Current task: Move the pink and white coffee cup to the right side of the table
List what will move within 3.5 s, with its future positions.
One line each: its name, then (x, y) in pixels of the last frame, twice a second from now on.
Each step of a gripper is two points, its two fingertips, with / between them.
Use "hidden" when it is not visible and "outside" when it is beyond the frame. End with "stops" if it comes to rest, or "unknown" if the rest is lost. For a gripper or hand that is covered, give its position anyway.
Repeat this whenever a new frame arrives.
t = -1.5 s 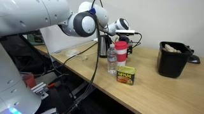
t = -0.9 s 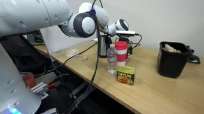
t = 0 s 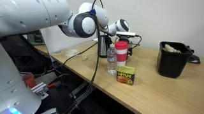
gripper: (126, 59)/(114, 58) (127, 59)/(115, 57) (127, 60)/(116, 57) (130, 58)/(119, 56) (132, 56)/(121, 54) (136, 56)/(124, 54) (136, 56)/(125, 54) (137, 53)/(125, 52)

